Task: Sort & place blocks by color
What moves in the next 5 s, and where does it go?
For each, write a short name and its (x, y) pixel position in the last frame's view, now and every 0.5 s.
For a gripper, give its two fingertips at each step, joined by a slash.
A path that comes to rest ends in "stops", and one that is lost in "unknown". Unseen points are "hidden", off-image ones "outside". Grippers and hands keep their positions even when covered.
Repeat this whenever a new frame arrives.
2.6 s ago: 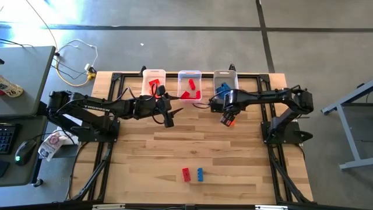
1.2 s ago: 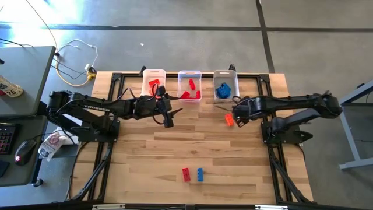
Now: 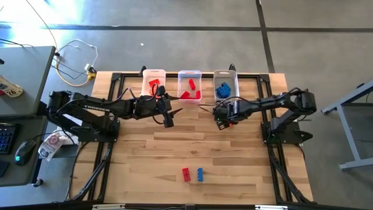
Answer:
orange block: (230, 120) hidden hidden hidden (201, 115) (197, 111) (191, 109) (188, 104) stops
robot's left gripper: (181, 99)/(183, 108) (181, 99)/(183, 108) (180, 99)/(183, 108) (181, 99)/(183, 108) (179, 95)/(183, 104) (184, 101)/(186, 111) (186, 103)/(187, 113) (187, 102)/(188, 113) (187, 96)/(188, 107) (189, 95)/(190, 106) (192, 95)/(193, 104)
robot's right gripper: (227, 122)/(234, 119) (228, 124)/(234, 121) (227, 125)/(230, 123) (217, 126)/(220, 123) (204, 121)/(206, 118) (198, 116)/(199, 112) (192, 114)/(192, 110) (189, 109)/(189, 105) stops

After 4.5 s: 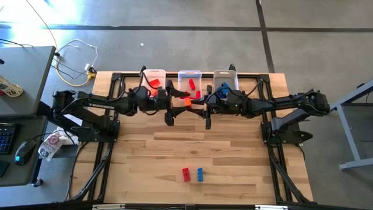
orange block: (188, 101) (187, 101) (181, 94) (173, 85) hidden hidden hidden hidden hidden hidden hidden
robot's left gripper: (190, 95)/(191, 106) (192, 96)/(193, 104) (191, 98)/(192, 102) (173, 81)/(175, 85) (156, 78)/(159, 81) (155, 81)/(159, 84) (155, 83)/(159, 86) (152, 79)/(156, 83) (154, 83)/(157, 86) (158, 93)/(162, 97) (159, 95)/(162, 98)
robot's right gripper: (188, 109)/(188, 104) (188, 109)/(189, 104) (189, 109)/(190, 101) (192, 111)/(194, 102) (193, 118)/(195, 110) (193, 134)/(195, 126) (192, 143)/(194, 135) (190, 144)/(192, 135) (193, 150)/(196, 143) (196, 166)/(200, 160) (195, 167)/(198, 160)

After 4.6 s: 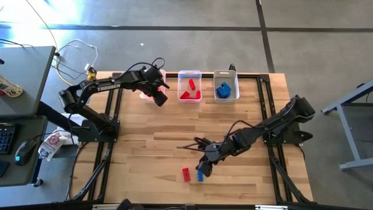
robot's right gripper: (197, 168)/(200, 161) (196, 165)/(200, 158) (198, 169)/(204, 164) (199, 171)/(205, 166) (198, 174)/(204, 169) (199, 170)/(202, 167) (201, 145)/(204, 142) (205, 116)/(209, 113) (216, 96)/(219, 93) (222, 82)/(226, 80) (221, 83)/(225, 81)

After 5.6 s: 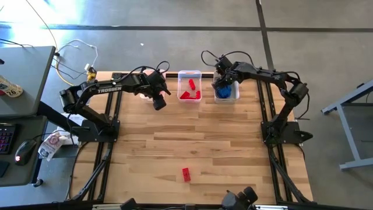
robot's left gripper: (160, 93)/(162, 98) (160, 94)/(162, 99) (168, 117)/(169, 122) (166, 140)/(165, 146) (166, 150)/(164, 159) (183, 158)/(176, 166) (190, 153)/(183, 161) (190, 165)/(183, 172) (190, 170)/(182, 175) (191, 174)/(184, 178) (191, 173)/(183, 177)
robot's right gripper: (219, 84)/(225, 81) (216, 82)/(223, 78) (213, 88)/(219, 83) (212, 91)/(218, 87) (210, 94)/(216, 89) (208, 97)/(214, 92) (208, 97)/(214, 93) stops

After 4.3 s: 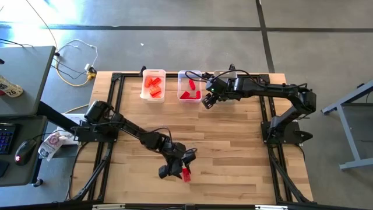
red block: (186, 174) (186, 174) (186, 174) (186, 174) (186, 171) (190, 150) (193, 120) (192, 104) (189, 90) stops
robot's left gripper: (191, 174)/(183, 178) (192, 174)/(184, 178) (191, 172)/(183, 176) (190, 173)/(182, 176) (187, 171)/(183, 173) (190, 150)/(187, 152) (193, 118)/(191, 121) (193, 91)/(192, 95) (190, 83)/(190, 89) (185, 77)/(187, 85) (184, 90)/(184, 99)
robot's right gripper: (208, 97)/(214, 93) (207, 99)/(213, 94) (206, 99)/(212, 95) (206, 99)/(212, 94) (207, 98)/(213, 93) (207, 97)/(213, 92) (213, 88)/(220, 83) (217, 87)/(223, 82) (216, 87)/(223, 82) (219, 90)/(226, 84) (218, 94)/(224, 87)

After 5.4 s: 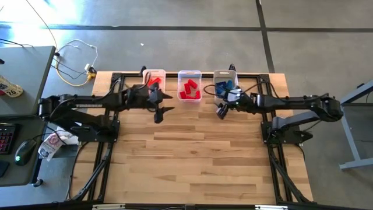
robot's left gripper: (174, 98)/(175, 107) (160, 107)/(162, 116) (151, 107)/(153, 116) (146, 107)/(148, 116) (146, 108)/(148, 117) stops
robot's right gripper: (214, 103)/(219, 97) (219, 103)/(222, 96) (229, 104)/(231, 98) (232, 109)/(233, 103) (230, 118)/(231, 111) stops

